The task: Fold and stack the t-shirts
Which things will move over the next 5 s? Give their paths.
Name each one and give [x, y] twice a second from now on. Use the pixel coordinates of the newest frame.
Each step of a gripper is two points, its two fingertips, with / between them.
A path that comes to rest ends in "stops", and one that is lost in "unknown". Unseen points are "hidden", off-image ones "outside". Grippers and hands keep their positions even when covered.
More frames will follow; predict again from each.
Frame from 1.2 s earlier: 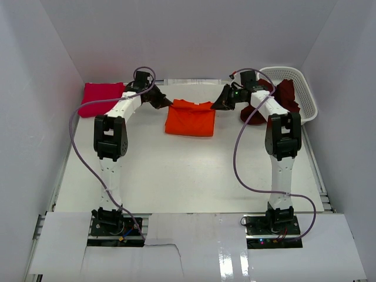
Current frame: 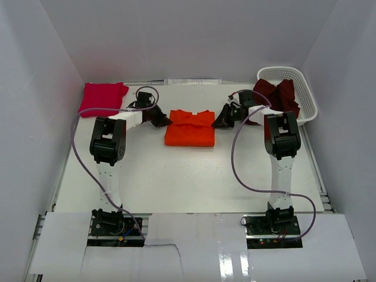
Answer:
orange t-shirt: [190, 129] [189, 135] [188, 141] [187, 147] [188, 145] stops
robot's left gripper: [172, 123]/[172, 123] [167, 160]/[167, 160] [163, 145]/[163, 145] [163, 131]/[169, 124] [164, 122]/[173, 110] [165, 109]/[173, 103] [177, 127]/[184, 121] [189, 131]/[196, 127] [195, 150]/[201, 147] [203, 152]/[203, 152] [202, 157]/[202, 157]
robot's right gripper: [212, 126]/[212, 126] [214, 152]/[214, 152] [214, 147]/[214, 147] [208, 133]/[209, 133] [208, 120]/[219, 124] [204, 124]/[204, 124] [198, 133]/[198, 133] [198, 131]/[198, 131] stops

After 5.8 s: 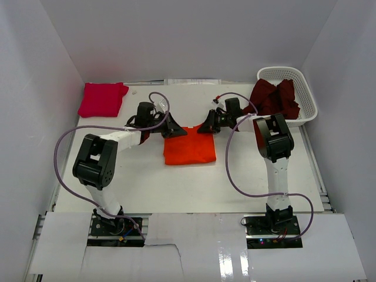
orange t-shirt: [190, 146] [190, 145] [190, 145] [189, 145] [189, 145] [189, 145] [190, 144] [191, 142] [180, 127] [155, 101] [133, 92]
robot's left gripper: [187, 134]/[187, 134] [184, 146]/[184, 146] [184, 146]/[184, 146] [173, 135]/[179, 131] [155, 144]/[168, 136] [159, 148]/[171, 140] [170, 147]/[176, 142] [176, 146]/[176, 146] [166, 118]/[166, 118] [140, 97]/[140, 97] [128, 84]/[128, 84]
robot's right gripper: [198, 131]/[198, 131] [200, 125]/[200, 125] [204, 157]/[204, 157] [205, 157]/[205, 157] [205, 157]/[205, 157] [206, 157]/[206, 157] [206, 157]/[206, 157] [204, 151]/[209, 153] [208, 134]/[213, 134] [211, 145]/[216, 145] [213, 149]/[218, 149]

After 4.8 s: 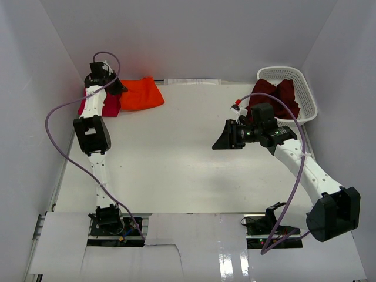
orange t-shirt: [141, 95] [122, 90] [110, 88] [113, 93] [112, 94] [111, 93] [110, 90] [109, 89] [108, 90] stops
robot's left gripper: [128, 90]/[128, 90] [120, 81]/[120, 81] [95, 81]/[95, 81] [98, 92]/[98, 92] [96, 101]/[96, 101] [95, 97]/[95, 97] [95, 85]/[95, 85] [94, 84]/[94, 84] [90, 91]/[92, 90] [81, 88]/[97, 85] [105, 69]/[120, 67]
robot's right gripper: [213, 147]/[217, 147] [213, 149]/[218, 150] [212, 151]/[217, 152] [212, 154]/[217, 155] [211, 154]/[216, 155] [211, 155]/[216, 156] [209, 154]/[214, 155] [206, 150]/[211, 152] [205, 152]/[210, 153] [204, 153]/[208, 155] [205, 157]/[209, 158]

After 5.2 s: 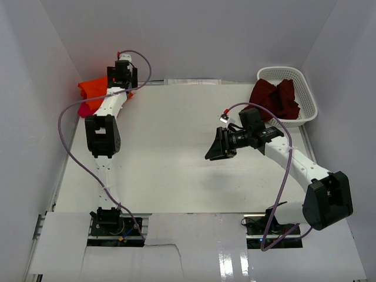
robot's left gripper: [114, 83]/[130, 84] [138, 92]/[151, 100] [128, 92]/[138, 99] [123, 91]/[134, 97] [120, 92]/[127, 96] [126, 99]/[126, 100] [125, 94]/[125, 94] [123, 95]/[123, 95] [119, 91]/[119, 91] [119, 104]/[120, 104] [109, 88]/[122, 95]

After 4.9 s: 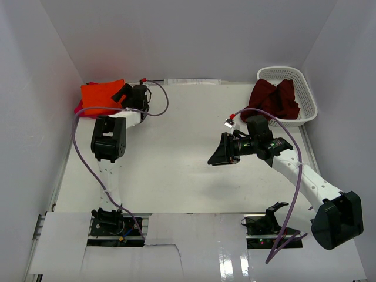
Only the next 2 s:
robot's left gripper: [112, 97]/[123, 105] [111, 78]/[127, 82] [101, 105]/[115, 101] [108, 121]/[125, 113] [103, 131]/[121, 122]
robot's right gripper: [207, 162]/[211, 163] [207, 162]/[211, 163] [207, 163]/[211, 164] [206, 162]/[210, 163] [210, 155]/[216, 154]

